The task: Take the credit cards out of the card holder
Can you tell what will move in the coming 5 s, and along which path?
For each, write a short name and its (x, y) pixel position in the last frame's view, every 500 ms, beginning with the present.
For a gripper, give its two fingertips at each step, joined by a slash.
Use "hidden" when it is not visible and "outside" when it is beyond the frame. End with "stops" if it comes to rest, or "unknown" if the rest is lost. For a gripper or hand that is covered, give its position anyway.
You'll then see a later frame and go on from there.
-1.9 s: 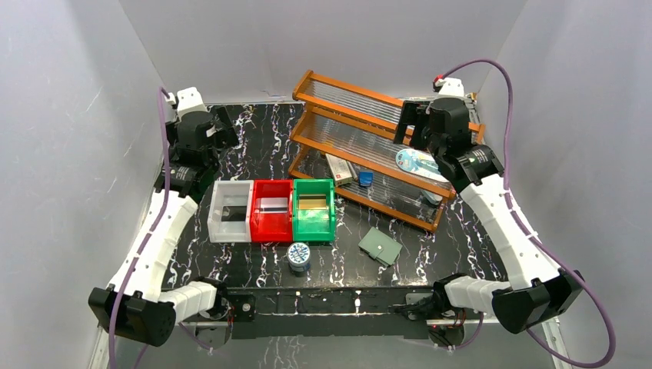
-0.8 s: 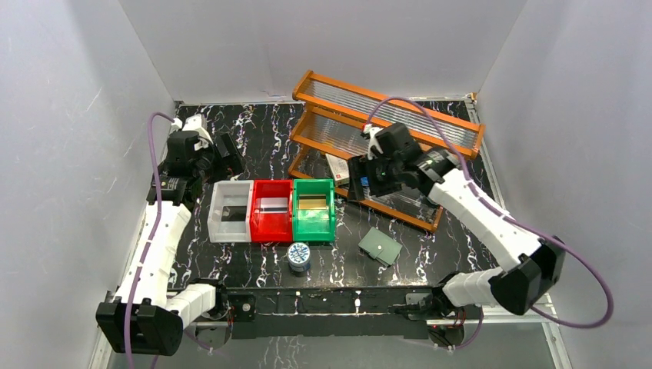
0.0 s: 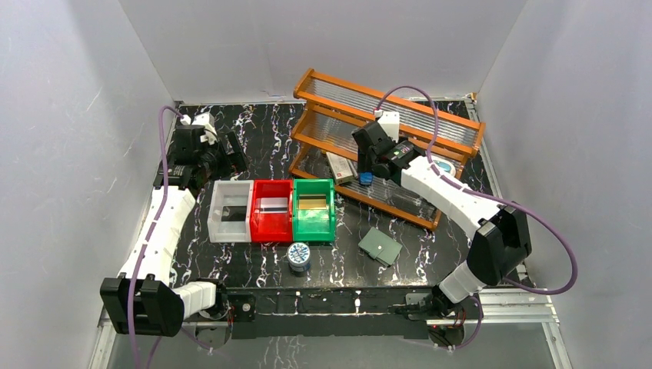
orange wooden rack: (384, 147) (393, 133) (397, 126) (397, 126) (398, 124) (399, 105) (400, 95) stops
joined white, red and green bins: (272, 211) (272, 211) (272, 211) (272, 211) (272, 211) (272, 211) (272, 211) (272, 211) (272, 211) (273, 210) (304, 199)
small beige box: (339, 167) (349, 154) (354, 148) (354, 148) (355, 146) (359, 132) (362, 125) stops
small blue block: (365, 178) (374, 165) (378, 158) (378, 158) (380, 155) (384, 137) (387, 128) stops
light blue oval package: (428, 164) (435, 150) (438, 143) (438, 143) (440, 138) (441, 111) (442, 97) stops
robot's left gripper: (219, 170)/(248, 161) (221, 170)/(250, 161) (221, 171)/(250, 163) (221, 174)/(250, 165) (220, 177)/(249, 167) (222, 187)/(250, 177) (210, 201)/(240, 189) (199, 211)/(228, 195) (185, 212)/(214, 195) (207, 212)/(235, 198) (240, 196)/(265, 184)
robot's right gripper: (370, 165)/(394, 166) (386, 148)/(411, 147) (383, 159)/(409, 165) (381, 187)/(403, 194) (390, 181)/(412, 188) (402, 158)/(424, 163) (420, 150)/(441, 157) (402, 164)/(423, 172) (329, 191)/(351, 193) (331, 198)/(355, 198) (359, 179)/(382, 183)

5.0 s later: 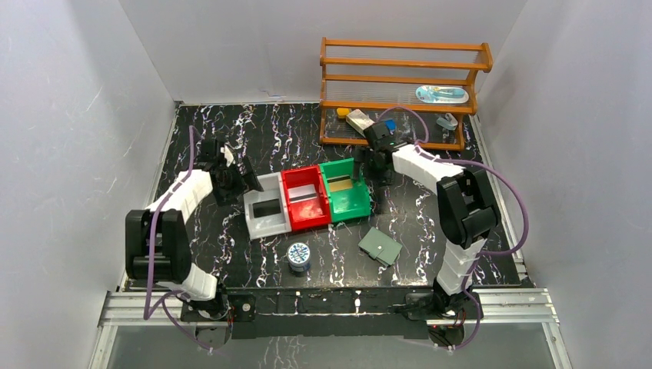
joined white, red and green bins: (307, 198) (321, 193) (321, 193) (321, 191) (318, 182) (317, 178) (317, 178) (319, 180) stops
robot's left gripper: (237, 201)/(262, 189) (261, 173)/(282, 161) (249, 171)/(272, 159) (226, 195)/(253, 182) (225, 196)/(252, 183) (234, 193)/(260, 181) (249, 186)/(272, 177) (241, 187)/(267, 177) (234, 189)/(260, 178) (225, 193)/(253, 181) (219, 194)/(246, 182)
robot's right gripper: (355, 181)/(378, 184) (370, 172)/(392, 178) (338, 192)/(359, 195) (291, 238)/(310, 236) (288, 215)/(307, 214) (293, 211)/(314, 209) (294, 178)/(315, 178) (289, 189)/(309, 188) (298, 197)/(319, 195) (286, 184)/(302, 183) (279, 191)/(286, 191)

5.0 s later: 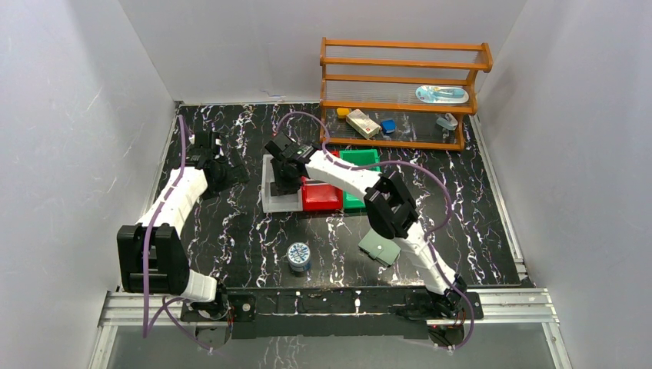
blue patterned round jar: (298, 256) (298, 256) (298, 256) (298, 256) (298, 256) (298, 256) (298, 256) (298, 256) (298, 256) (298, 256) (270, 244)
robot's left gripper: (217, 194)/(245, 181) (216, 194)/(243, 181) (215, 190)/(243, 177) (217, 191)/(244, 179) (248, 193)/(262, 186) (262, 197)/(267, 195) (264, 197)/(267, 195) (262, 199)/(268, 195) (240, 191)/(262, 181) (226, 193)/(252, 180) (192, 186)/(224, 171)
robot's right gripper: (279, 194)/(284, 193) (282, 197)/(288, 195) (284, 187)/(290, 186) (281, 191)/(285, 190) (280, 198)/(283, 197) (279, 205)/(282, 205) (277, 198)/(280, 198) (272, 192)/(279, 192) (305, 217)/(324, 216) (297, 259)/(321, 261) (243, 254)/(265, 255)

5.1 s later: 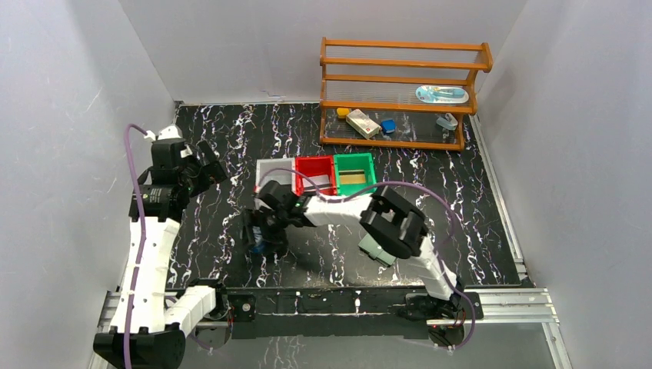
blue patterned round jar: (259, 240) (234, 230) (233, 229) (233, 229) (228, 229) (222, 228) (222, 228) (222, 228) hidden (218, 226) (218, 226)
green card holder: (380, 247) (380, 247) (380, 247) (380, 247) (380, 247) (380, 247) (376, 249) (355, 251) (333, 248) stops
robot's left gripper: (190, 186)/(221, 170) (185, 188)/(217, 171) (251, 199)/(273, 189) (258, 235)/(282, 224) (235, 232)/(262, 219) (247, 219)/(274, 209) (266, 221)/(288, 213) (277, 233)/(299, 227) (286, 241)/(307, 238) (306, 247)/(322, 248) (312, 249)/(325, 250)
robot's right gripper: (240, 253)/(262, 254) (245, 254)/(268, 251) (310, 188)/(338, 190) (315, 191)/(342, 188) (341, 189)/(367, 185) (357, 195)/(386, 195) (364, 238)/(383, 241) (325, 242)/(342, 248) (339, 228)/(357, 232) (339, 249)/(350, 250) (340, 255)/(342, 256)

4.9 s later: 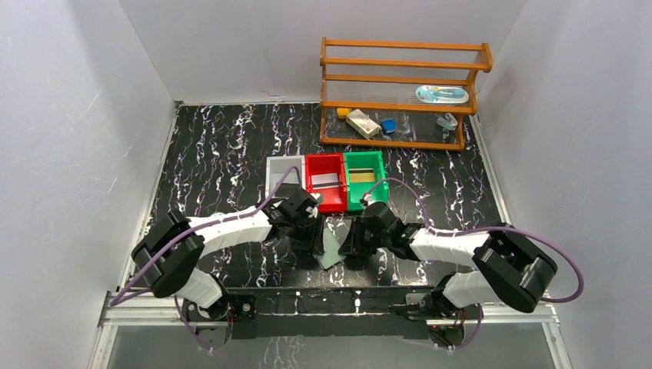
robot's left gripper: (313, 251)/(323, 252) (313, 246)/(326, 250) (315, 246)/(323, 249) (313, 243)/(321, 246) (312, 243)/(319, 245) (298, 242)/(305, 243) (306, 247)/(312, 249) (301, 246)/(313, 249) (305, 247)/(316, 251) (309, 250)/(313, 252) (291, 248)/(298, 250)
robot's right gripper: (339, 251)/(343, 252) (338, 258)/(340, 259) (338, 258)/(339, 258) (339, 253)/(340, 254) (340, 252)/(341, 253) (346, 258)/(346, 258) (322, 245)/(331, 249) (322, 252)/(323, 252) stops

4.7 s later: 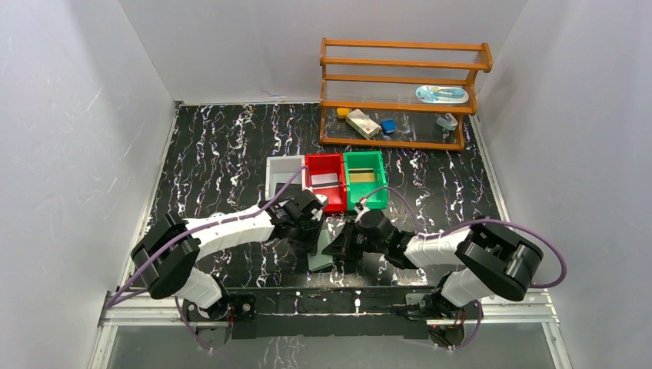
robot's left gripper: (309, 249)/(313, 251) (288, 246)/(302, 249) (294, 249)/(306, 251) (300, 246)/(301, 247) (304, 241)/(305, 241) (307, 237)/(309, 237) (302, 237)/(304, 237) (296, 240)/(298, 240) (295, 241)/(297, 242) (290, 241)/(292, 241) (303, 238)/(305, 238)
robot's right gripper: (325, 251)/(326, 251) (326, 250)/(326, 251) (327, 252)/(328, 252) (322, 243)/(336, 250) (325, 237)/(344, 241) (312, 244)/(331, 244) (334, 245)/(345, 246) (344, 251)/(353, 253) (325, 240)/(342, 241) (339, 250)/(341, 250) (339, 251)/(350, 256)

